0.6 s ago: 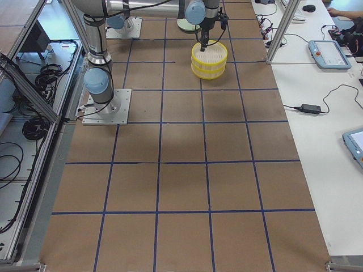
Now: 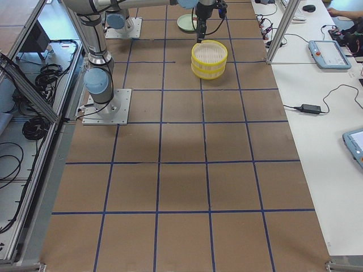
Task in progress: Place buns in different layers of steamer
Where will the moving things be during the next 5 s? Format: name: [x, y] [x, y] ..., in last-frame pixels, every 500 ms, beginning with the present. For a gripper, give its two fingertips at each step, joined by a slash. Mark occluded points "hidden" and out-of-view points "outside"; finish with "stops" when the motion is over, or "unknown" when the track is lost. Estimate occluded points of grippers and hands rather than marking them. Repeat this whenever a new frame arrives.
yellow steamer layer: [209, 56] [209, 56] [209, 56] [209, 56] [209, 56] [208, 56] [209, 62] [210, 70] [211, 75] [212, 68] [213, 60]
right gripper: [199, 43]/[200, 40] [203, 52]/[204, 49] [207, 61]/[208, 58] [210, 68]/[211, 65] [210, 67]/[211, 64] [210, 66]/[211, 64] [212, 72]/[212, 70] [214, 81]/[215, 79] [216, 87]/[216, 85] [214, 79]/[215, 77] [213, 71]/[214, 69]
left gripper: outside outside outside [195, 18]/[196, 15] [198, 15]/[199, 13] [201, 12]/[202, 10] [204, 18]/[205, 16] [208, 28]/[209, 25] [211, 35]/[212, 33] outside outside

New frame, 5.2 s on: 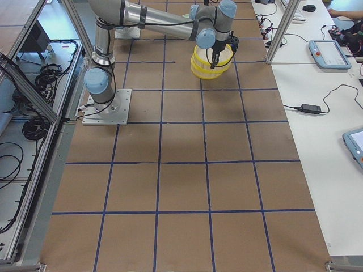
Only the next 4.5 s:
right gripper: [212, 69]/[213, 67] [210, 67]/[211, 65] [209, 66]/[209, 64] [208, 64]/[209, 62] [209, 62]/[210, 60] [210, 60]/[211, 57] [209, 57]/[209, 54] [205, 53]/[206, 50] [202, 50]/[203, 47] [202, 49]/[203, 47]

